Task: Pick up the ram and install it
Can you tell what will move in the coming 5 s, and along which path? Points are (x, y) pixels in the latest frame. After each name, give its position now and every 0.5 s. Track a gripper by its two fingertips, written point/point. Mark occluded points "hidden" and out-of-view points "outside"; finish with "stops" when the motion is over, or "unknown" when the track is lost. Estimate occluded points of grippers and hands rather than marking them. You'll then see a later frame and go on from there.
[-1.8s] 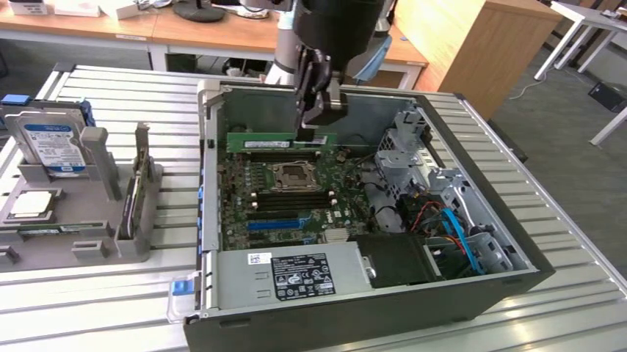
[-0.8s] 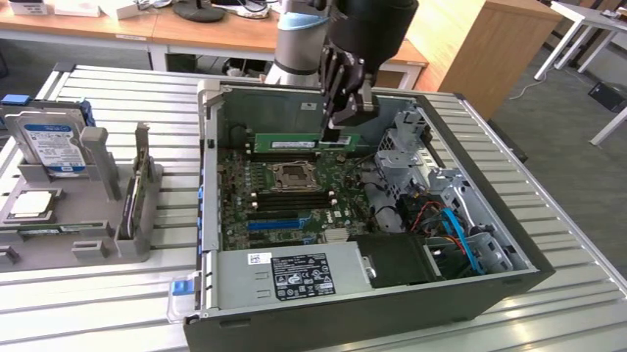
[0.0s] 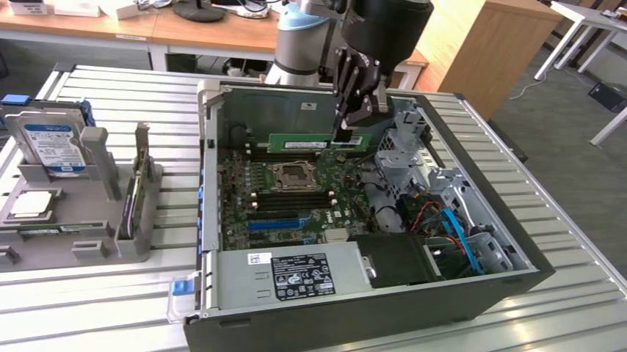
green RAM stick: (319, 143) (319, 141) (318, 140) (317, 138) (317, 136) (314, 132) (312, 126) (310, 121) (309, 119) (308, 120) (307, 125)
black robot gripper: (342, 142)/(341, 137) (341, 140)/(340, 135) (340, 139)/(339, 134) (339, 137)/(338, 132) (338, 135)/(337, 130) (336, 131)/(335, 126) (333, 126)/(332, 121) (330, 121)/(329, 116) (329, 119)/(328, 114) (329, 120)/(328, 115) (328, 125)/(327, 120)

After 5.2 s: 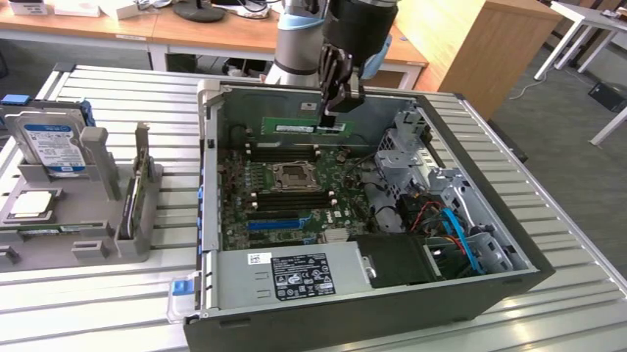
green RAM stick: (307, 127) (306, 131) (305, 135) (304, 139) (304, 141) (303, 143) (303, 144) (303, 145) (303, 147) (303, 150) (303, 154)
black robot gripper: (327, 127)/(326, 122) (326, 131)/(325, 126) (325, 135)/(324, 130) (324, 139)/(323, 134) (323, 141)/(322, 136) (323, 143)/(322, 138) (322, 144)/(322, 139) (322, 145)/(321, 140) (321, 147)/(321, 142) (320, 150)/(320, 145) (320, 154)/(320, 149)

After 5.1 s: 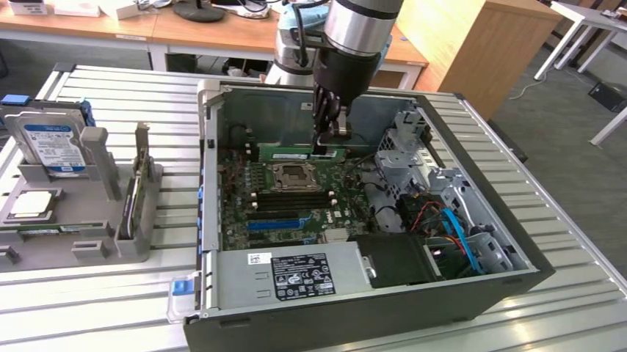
green RAM stick: (303, 154) (303, 155) (303, 156) (304, 157) (305, 158) (306, 158) (307, 159) (306, 162) (306, 165) (306, 168) (306, 170)
black robot gripper: (319, 154)/(319, 150) (319, 155)/(319, 150) (320, 156)/(320, 151) (321, 156)/(321, 152) (322, 157)/(322, 152) (323, 158)/(323, 153) (324, 158)/(324, 154) (323, 161)/(323, 157) (322, 165)/(322, 160) (321, 168)/(321, 163) (320, 170)/(320, 166)

